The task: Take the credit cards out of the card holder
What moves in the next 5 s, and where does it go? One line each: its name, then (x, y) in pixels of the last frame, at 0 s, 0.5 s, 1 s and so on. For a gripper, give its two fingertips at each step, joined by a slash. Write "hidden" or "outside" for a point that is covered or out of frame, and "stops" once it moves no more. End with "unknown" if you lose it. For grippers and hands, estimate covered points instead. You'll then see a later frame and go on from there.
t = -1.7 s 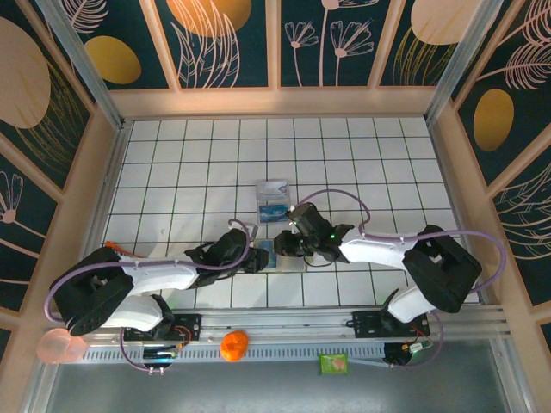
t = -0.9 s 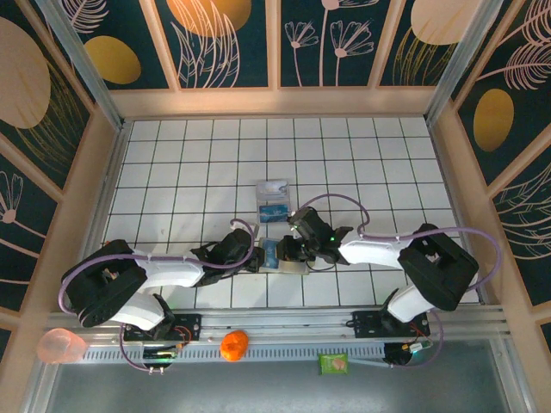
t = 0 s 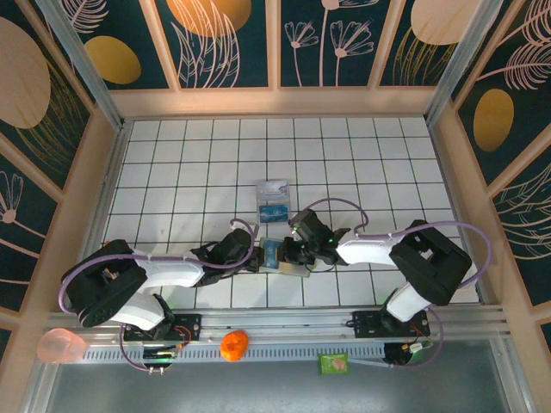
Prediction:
robot's right gripper: (278, 256)/(281, 257) (281, 256)/(283, 256) (278, 256)/(282, 257) (278, 256)/(282, 257) (278, 257)/(283, 257) (283, 254)/(289, 254) (288, 251)/(297, 251) (282, 255)/(292, 253) stops

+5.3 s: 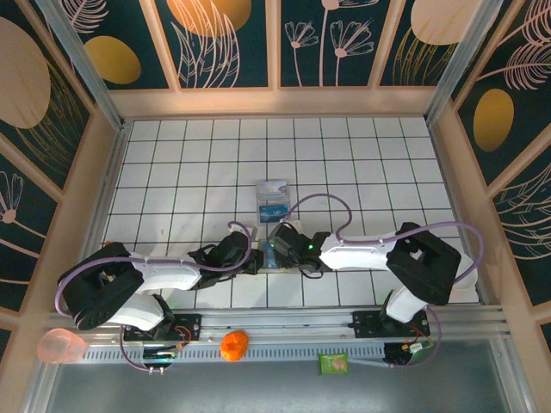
robot's left gripper: (259, 256)/(261, 256) (254, 257)/(260, 258) (247, 255)/(256, 256) (246, 255)/(255, 256) (245, 256)/(254, 257) (245, 256)/(254, 257) (244, 257)/(253, 258) (244, 257)/(253, 258) (244, 257)/(253, 258) (244, 257)/(253, 258) (251, 250)/(257, 250)
robot's right gripper: (282, 255)/(294, 253) (293, 251)/(304, 249) (275, 257)/(283, 256) (275, 257)/(282, 257) (274, 258)/(281, 258) (273, 258)/(280, 259) (270, 258)/(278, 258) (271, 259)/(279, 259) (270, 259)/(278, 259) (277, 258)/(285, 257) (283, 248)/(290, 248)

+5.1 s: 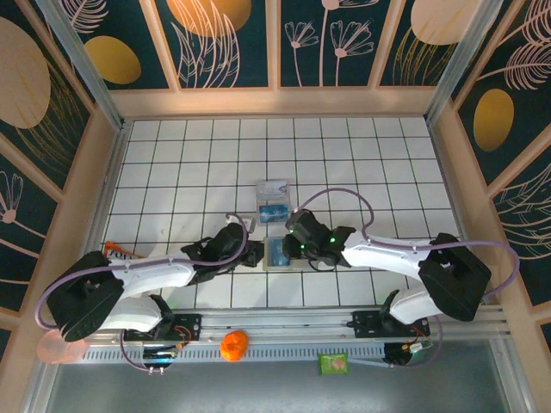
blue credit card: (280, 253) (281, 253) (281, 253) (280, 253) (281, 253) (282, 254) (284, 253) (291, 245) (292, 229) (278, 221) (270, 223)
robot's left gripper: (258, 247)/(262, 247) (268, 248)/(269, 249) (269, 249)/(269, 249) (267, 250)/(267, 250) (265, 251)/(265, 251) (265, 251)/(265, 251) (265, 252)/(265, 252) (265, 251)/(265, 251) (253, 233)/(262, 234) (257, 232)/(263, 234) (260, 229)/(262, 231)
robot's right gripper: (286, 246)/(292, 246) (287, 251)/(292, 251) (288, 252)/(293, 253) (287, 253)/(287, 253) (297, 252)/(297, 252) (292, 254)/(293, 254) (288, 255)/(292, 256) (299, 247)/(300, 247) (299, 229)/(299, 229) (287, 222)/(287, 222) (278, 226)/(278, 226)

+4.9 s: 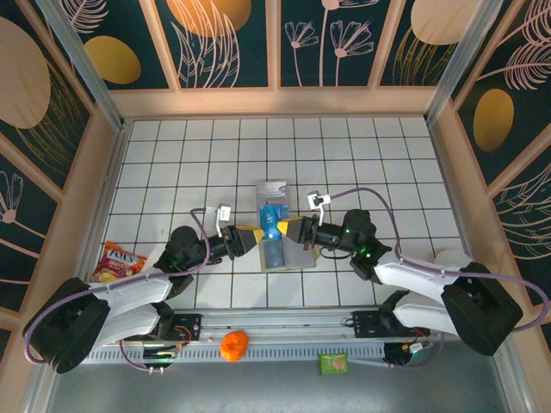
blue credit card: (270, 222) (268, 223) (272, 216) (280, 202) (276, 203) (272, 207) (273, 209) stops
robot's left gripper: (259, 229)/(263, 232) (260, 230)/(262, 231) (263, 227)/(263, 227) (275, 201)/(275, 201) (272, 195)/(272, 195) (268, 200)/(268, 200) (267, 205)/(267, 205) (269, 205)/(269, 205) (269, 199)/(270, 207) (255, 141)/(273, 163) (214, 186)/(242, 189)
robot's right gripper: (279, 224)/(280, 224) (276, 227)/(276, 227) (276, 224)/(277, 224) (313, 216)/(315, 215) (329, 218)/(331, 218) (331, 222)/(333, 222) (331, 224)/(333, 224) (330, 224)/(332, 225) (330, 224)/(332, 225) (323, 229)/(329, 231) (280, 250)/(289, 246)

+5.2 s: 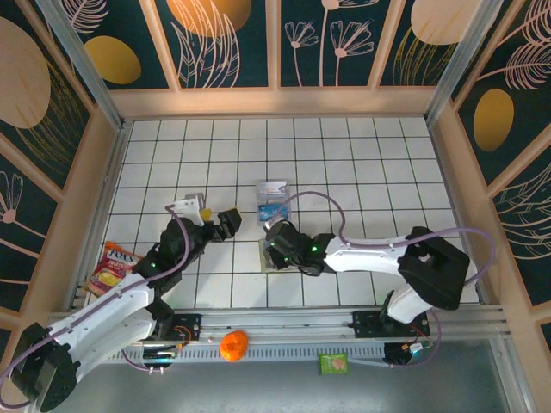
robot's left gripper: (211, 210)/(236, 208) (215, 223)/(235, 220) (236, 240)/(245, 239) (255, 252)/(255, 252) (260, 253)/(260, 253) (263, 254)/(263, 254) (289, 256)/(290, 256) (290, 257)/(295, 259) (258, 248)/(265, 249) (260, 249)/(264, 249) (261, 255)/(262, 255)
robot's right gripper: (270, 254)/(279, 248) (268, 257)/(274, 252) (272, 251)/(273, 251) (270, 248)/(271, 248) (270, 249)/(270, 249) (280, 248)/(291, 246) (294, 240)/(306, 239) (303, 239)/(312, 239) (290, 254)/(291, 254) (294, 253)/(297, 253) (272, 249)/(278, 249)

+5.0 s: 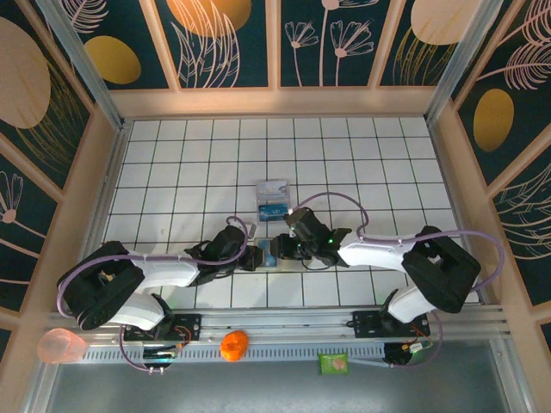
robot's right gripper: (272, 249)/(278, 249) (271, 253)/(277, 253) (273, 252)/(279, 253) (275, 252)/(281, 253) (279, 250)/(284, 250) (277, 255)/(280, 256) (276, 256)/(279, 256) (277, 256)/(278, 256) (285, 253)/(285, 253) (270, 253)/(275, 254) (273, 254)/(278, 254)

